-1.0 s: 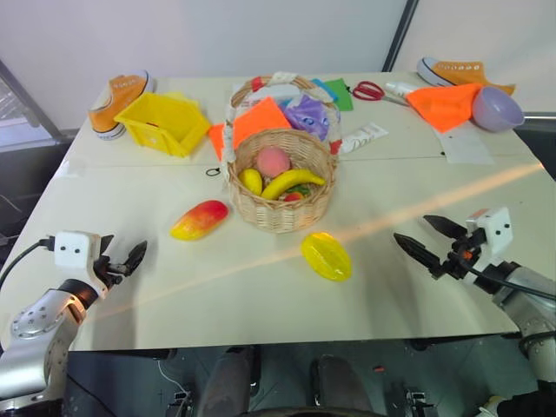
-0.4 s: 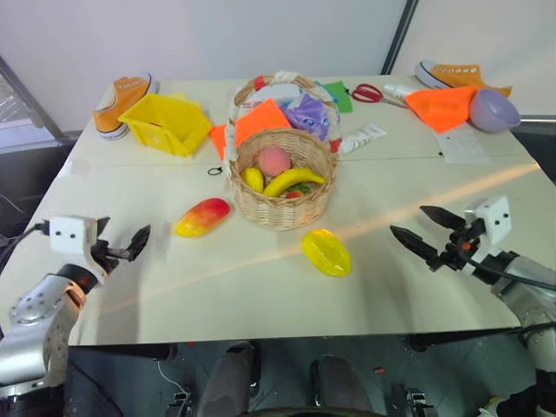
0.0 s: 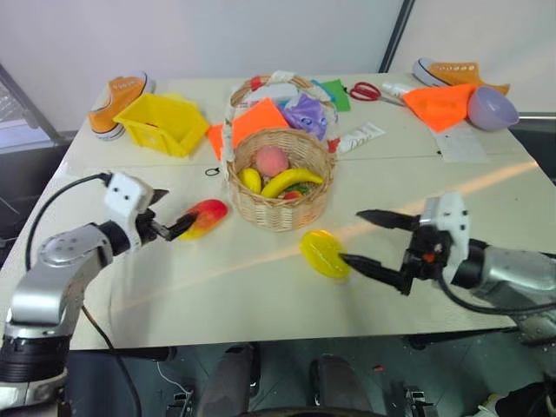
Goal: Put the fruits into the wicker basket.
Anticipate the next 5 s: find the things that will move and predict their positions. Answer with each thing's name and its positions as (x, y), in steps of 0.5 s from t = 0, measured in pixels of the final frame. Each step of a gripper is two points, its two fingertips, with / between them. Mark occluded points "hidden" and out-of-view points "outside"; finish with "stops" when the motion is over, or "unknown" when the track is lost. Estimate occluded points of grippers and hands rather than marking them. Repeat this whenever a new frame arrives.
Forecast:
red-yellow mango: (200, 219) (199, 216) (195, 195) (283, 165) (281, 177) (278, 177) (274, 176) (265, 172) (263, 172) (271, 165) (403, 146)
yellow starfruit: (326, 254) (326, 254) (326, 254) (324, 254) (326, 252) (316, 220) (298, 176) (295, 166) (296, 164) (305, 159) (441, 154)
wicker basket: (281, 169) (281, 169) (281, 169) (281, 169) (281, 169) (278, 167) (275, 166) (271, 164) (269, 163) (278, 154) (419, 142)
left gripper: (169, 191)/(199, 212) (188, 206)/(212, 226) (180, 189)/(209, 208) (270, 146)/(298, 172) (232, 190)/(248, 228) (218, 193)/(238, 229) (209, 193)/(230, 227) (215, 190)/(239, 224) (225, 185)/(249, 221) (225, 187)/(250, 221) (232, 181)/(256, 214)
right gripper: (355, 214)/(338, 254) (330, 228)/(313, 272) (334, 221)/(316, 266) (336, 215)/(316, 258) (342, 230)/(319, 258) (331, 205)/(316, 222) (319, 161)/(305, 175) (335, 137)/(312, 165) (342, 119)/(314, 140) (340, 124)/(327, 129) (490, 132)/(481, 136)

